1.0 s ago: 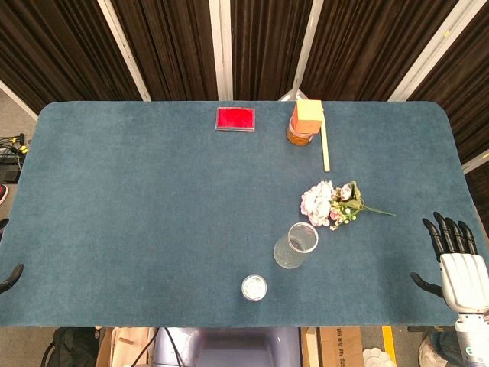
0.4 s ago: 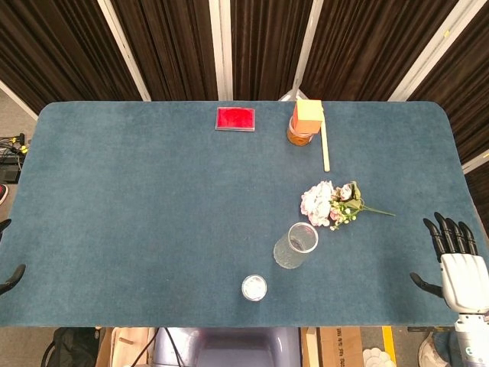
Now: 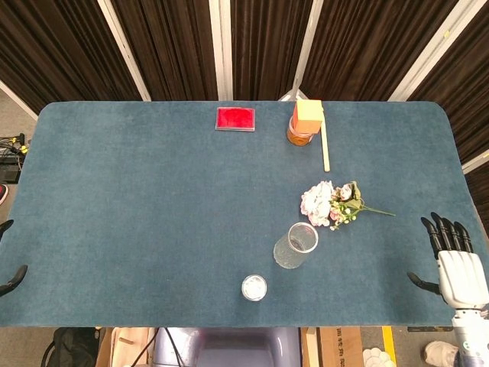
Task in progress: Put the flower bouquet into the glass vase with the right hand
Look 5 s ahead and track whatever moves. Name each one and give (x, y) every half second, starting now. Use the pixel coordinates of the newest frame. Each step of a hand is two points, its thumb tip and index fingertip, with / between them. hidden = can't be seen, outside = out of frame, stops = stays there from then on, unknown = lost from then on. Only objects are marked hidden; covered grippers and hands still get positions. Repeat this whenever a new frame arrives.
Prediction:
pink flower bouquet: (336, 204) (336, 204) (336, 204) (336, 204) (336, 204) (335, 203) (331, 192) (336, 160) (347, 137) (343, 154) (332, 169)
right robot hand: (409, 274)/(423, 218) (387, 252)/(392, 197) (350, 230)/(356, 182) (333, 222)/(331, 173) (330, 221)/(326, 174) (328, 214)/(328, 179) (327, 201)/(331, 168) (332, 172)/(341, 142) (337, 152)/(351, 139) (332, 175)/(348, 159) (322, 189)/(338, 172)

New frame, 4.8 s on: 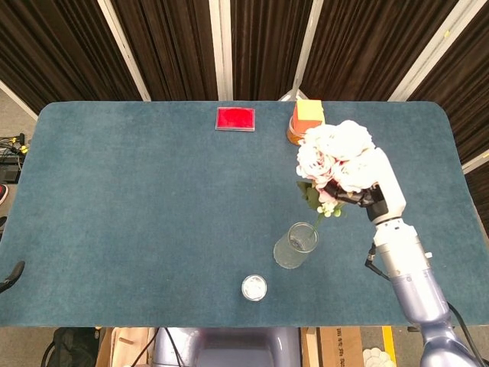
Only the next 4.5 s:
pink flower bouquet: (335, 166) (327, 172) (329, 170) (326, 181) (319, 199) (311, 217) (296, 232) stops
right robot hand: (325, 187)/(342, 170) (317, 191)/(333, 174) (319, 188)/(335, 173) (316, 197)/(331, 181) (312, 214)/(324, 193) (312, 233)/(318, 198) (331, 246)/(327, 176) (371, 239)/(386, 171) (404, 249)/(421, 187) (410, 269)/(417, 214)

